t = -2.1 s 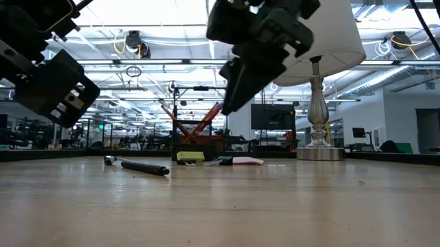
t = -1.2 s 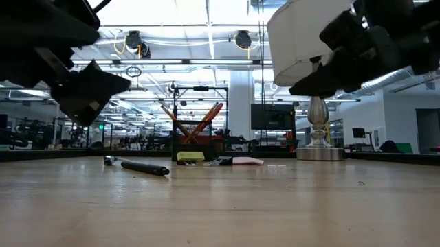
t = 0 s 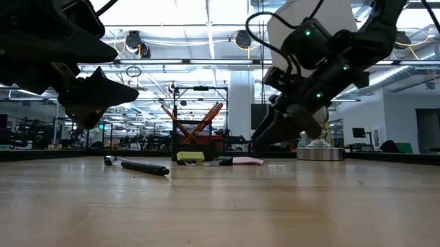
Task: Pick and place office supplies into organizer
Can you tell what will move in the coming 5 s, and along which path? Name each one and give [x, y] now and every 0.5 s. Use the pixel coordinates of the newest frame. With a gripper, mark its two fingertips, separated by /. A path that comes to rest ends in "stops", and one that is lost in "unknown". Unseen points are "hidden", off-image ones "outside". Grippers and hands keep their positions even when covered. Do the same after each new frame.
pink sticky note pad: [246, 161] [246, 161] [246, 161] [247, 161] [249, 162] [250, 163] [250, 163] [250, 162] [248, 157] [245, 138] [241, 113]
robot's right gripper: [255, 145]/[253, 139] [257, 168]/[255, 160] [265, 172]/[264, 169] [269, 175]/[269, 175] [263, 139]/[263, 139] [256, 132]/[257, 133] [245, 152]/[246, 152] [244, 167]/[249, 164] [254, 175]/[256, 171] [240, 140]/[240, 138] [237, 113]/[238, 111]

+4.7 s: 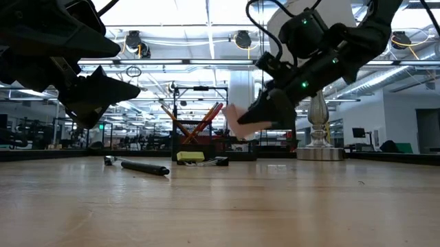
pink sticky note pad: [244, 121] [239, 106] [234, 132] [233, 143] [232, 154] [232, 156] [232, 156] [232, 156] [232, 156] [232, 156] hidden
robot's left gripper: [138, 93]/[118, 53] [141, 91]/[123, 52] [145, 86]/[127, 45] [144, 85]/[125, 43] [144, 85]/[125, 44] [143, 89]/[125, 48] [143, 92]/[125, 52] [138, 57]/[122, 22] [120, 38]/[104, 8] stops
robot's right gripper: [238, 122]/[239, 120] [233, 107]/[234, 105] [231, 132]/[233, 130] [232, 145]/[235, 137] [221, 138]/[227, 129] [216, 125]/[220, 118] [229, 135]/[220, 132] [231, 136]/[221, 132] [224, 141]/[214, 136] [219, 161]/[210, 154] [225, 169]/[217, 164]

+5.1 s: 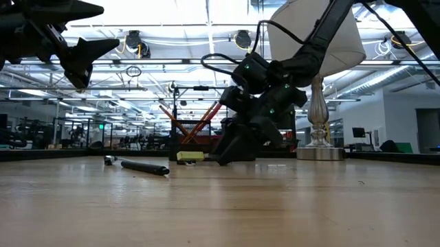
large black binder clip: [217, 158] [226, 161] [232, 162] stops
robot's left gripper: [119, 41]/[103, 10] [119, 41]/[103, 10] [119, 42]/[103, 10] [117, 44]/[98, 17] [108, 40]/[87, 15] [106, 27]/[87, 2] stops
robot's right gripper: [226, 170]/[219, 166] [221, 174]/[217, 172] [208, 140]/[206, 139] [210, 132]/[213, 133] [195, 107]/[197, 111] [191, 98]/[193, 103] [202, 117]/[204, 122] [210, 113]/[211, 117] [240, 101]/[242, 107] [227, 149]/[229, 150] [238, 175]/[237, 172]

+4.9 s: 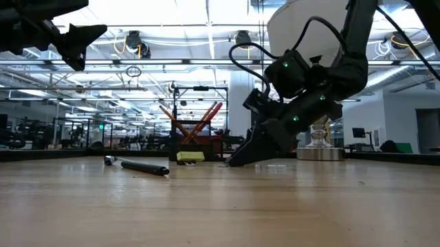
large black binder clip: [232, 162] [232, 163] [228, 165] [221, 164] [228, 164] [228, 163] [224, 158] [209, 132] [201, 121] [199, 120] hidden
robot's right gripper: [236, 173]/[235, 168] [245, 183]/[241, 181] [248, 189]/[246, 186] [242, 183]/[242, 182] [233, 162]/[233, 162] [232, 156]/[232, 156] [228, 151]/[228, 151] [217, 127]/[217, 127] [201, 110]/[201, 110] [205, 118]/[205, 118] [197, 130]/[197, 130]

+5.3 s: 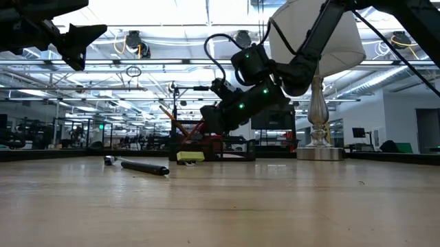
yellow sticky note pad: [190, 156] [190, 156] [190, 156] [190, 156] [189, 156] [184, 155] [183, 158] stops
robot's right gripper: [202, 131]/[202, 131] [190, 131]/[195, 131] [184, 148]/[186, 146] [192, 158]/[193, 153] [195, 160]/[196, 156] [193, 157]/[194, 155] [187, 148]/[188, 147] [188, 151]/[189, 149] [191, 157]/[193, 153] [194, 163]/[194, 161] [192, 160]/[193, 159]

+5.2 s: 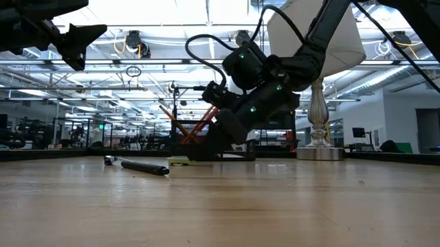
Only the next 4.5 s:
yellow sticky note pad: [181, 161] [178, 161] [177, 161] [175, 143] [188, 137] [196, 141] [197, 156] [197, 156] [197, 156] hidden
robot's right gripper: [190, 158]/[192, 157] [188, 175]/[190, 173] [187, 172]/[188, 171] [183, 146]/[184, 146] [194, 134]/[196, 132] [200, 131]/[203, 129] [197, 132]/[202, 128] [182, 132]/[188, 127] [181, 105]/[190, 105] [149, 145]/[168, 145]

